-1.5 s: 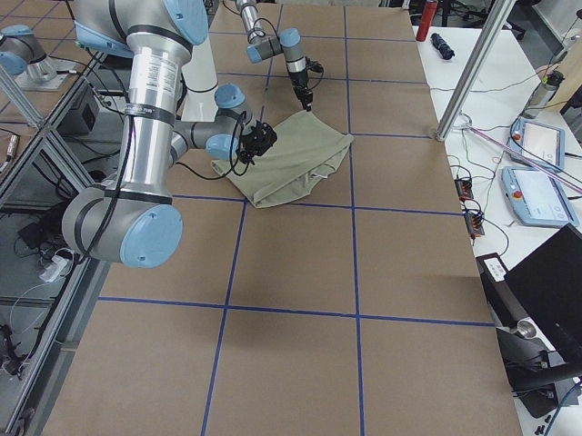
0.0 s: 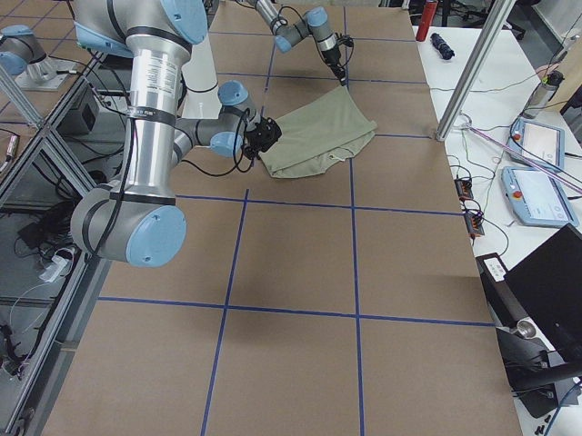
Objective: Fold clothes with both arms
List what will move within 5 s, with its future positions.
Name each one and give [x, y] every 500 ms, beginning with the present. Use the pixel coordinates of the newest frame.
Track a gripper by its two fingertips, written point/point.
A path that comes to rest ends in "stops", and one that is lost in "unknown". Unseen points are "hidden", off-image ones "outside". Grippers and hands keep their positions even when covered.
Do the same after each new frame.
olive green shirt: [319, 136] [327, 133] [335, 130] stops
robot's left gripper: [343, 85]/[343, 85] [385, 93]/[385, 93] [391, 94]/[393, 95] [367, 82]/[371, 83] [363, 80]/[368, 80] stops
robot's right gripper: [275, 141]/[259, 158] [278, 141]/[261, 158] [284, 135]/[268, 152] [297, 120]/[283, 135] [286, 120]/[286, 135] [280, 128]/[284, 136] [279, 132]/[281, 136] [285, 135]/[285, 135] [281, 143]/[281, 143] [275, 148]/[275, 148] [274, 147]/[275, 149]

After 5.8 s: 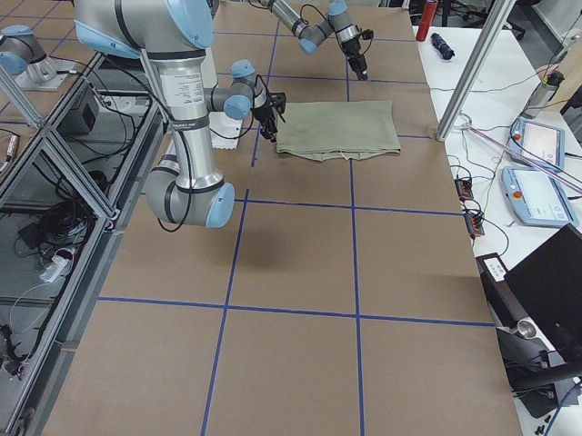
robot's left gripper: [361, 79]/[366, 80] [361, 79]/[366, 80] [361, 79]/[366, 79] [360, 79]/[365, 78] [353, 76]/[358, 76] [350, 74]/[356, 74] [348, 72]/[353, 72] [344, 71]/[349, 70] [317, 83]/[323, 82] [295, 94]/[301, 94] [283, 100]/[290, 101]
robot's right gripper: [276, 134]/[274, 142] [286, 136]/[278, 146] [294, 136]/[280, 149] [299, 136]/[284, 148] [298, 139]/[283, 151] [295, 142]/[283, 151] [289, 147]/[288, 148] [289, 143]/[288, 144] stops

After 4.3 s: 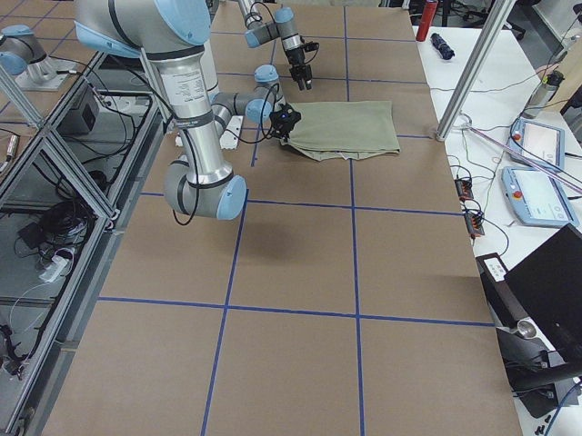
olive green shirt: [339, 129] [339, 129] [339, 129] [339, 129] [337, 129] [327, 133] [328, 134] [330, 135] [332, 136] stops
robot's left gripper: [304, 90]/[310, 90] [286, 98]/[293, 99] [282, 102]/[289, 102] [282, 104]/[286, 105] [283, 104]/[283, 104] [275, 96]/[275, 96] [270, 76]/[270, 76] [307, 80]/[307, 80] [335, 86]/[335, 86] [346, 96]/[346, 96] [352, 102]/[352, 102]
robot's right gripper: [288, 141]/[287, 142] [288, 141]/[287, 141] [288, 141]/[286, 141] [288, 140]/[287, 141] [287, 139]/[286, 140] [271, 132]/[270, 133] [276, 120]/[274, 121] [307, 119]/[305, 120] [330, 130]/[329, 131] [340, 136]/[339, 137] [346, 145]/[345, 145]

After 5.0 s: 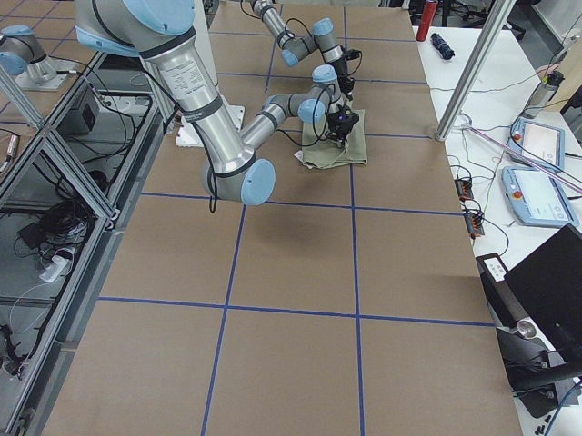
robot's left gripper: [351, 101]/[351, 101] [368, 96]/[370, 97] [370, 86]/[378, 89] [363, 79]/[368, 83] [357, 51]/[355, 57] [353, 12]/[348, 19] outside outside outside outside outside
robot's right gripper: [345, 144]/[344, 145] [367, 150]/[363, 154] [391, 152]/[381, 168] [382, 158]/[373, 176] [380, 193]/[376, 216] [380, 233]/[384, 261] [359, 249]/[363, 279] [341, 263]/[342, 293] [335, 265]/[335, 296] stops

